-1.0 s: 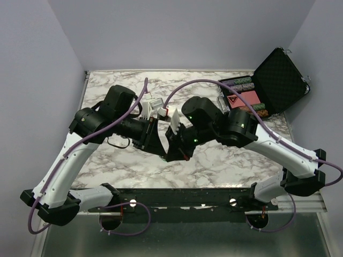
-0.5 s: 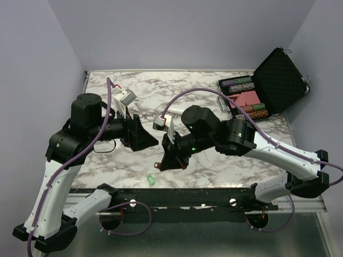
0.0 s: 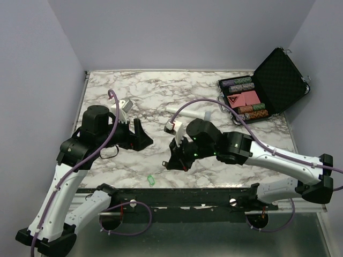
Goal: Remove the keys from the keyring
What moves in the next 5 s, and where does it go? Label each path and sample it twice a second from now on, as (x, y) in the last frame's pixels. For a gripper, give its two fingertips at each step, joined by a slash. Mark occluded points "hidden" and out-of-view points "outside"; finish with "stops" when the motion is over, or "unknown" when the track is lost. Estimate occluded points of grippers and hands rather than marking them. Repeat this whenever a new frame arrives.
small silver key: (166, 164) (164, 157) (166, 149) (164, 149) (155, 148) stops
robot's left gripper: (139, 137)/(152, 141) (129, 152)/(144, 154) (124, 146)/(140, 147) (123, 143)/(139, 145) stops
robot's right gripper: (167, 165)/(167, 165) (164, 161)/(164, 161) (166, 152)/(166, 152) (164, 151)/(165, 151) (158, 148)/(174, 146) (172, 134)/(190, 131) (211, 124)/(230, 123) (233, 126)/(252, 129) (237, 123)/(255, 128) (236, 118)/(252, 122) (234, 118)/(250, 121)

